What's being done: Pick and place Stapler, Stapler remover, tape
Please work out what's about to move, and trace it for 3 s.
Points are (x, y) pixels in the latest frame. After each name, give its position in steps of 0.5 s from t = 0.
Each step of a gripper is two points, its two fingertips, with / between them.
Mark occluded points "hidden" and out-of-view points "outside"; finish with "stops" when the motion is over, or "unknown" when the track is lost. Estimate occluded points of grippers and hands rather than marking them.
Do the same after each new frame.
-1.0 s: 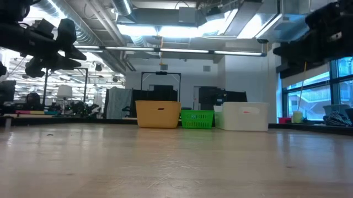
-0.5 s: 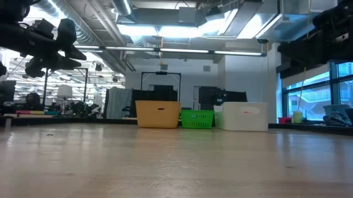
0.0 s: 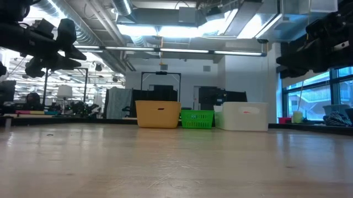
robot's left gripper: (82, 64)/(87, 59) (82, 64)/(87, 59) (87, 63)/(91, 57) (95, 44)/(91, 37) stops

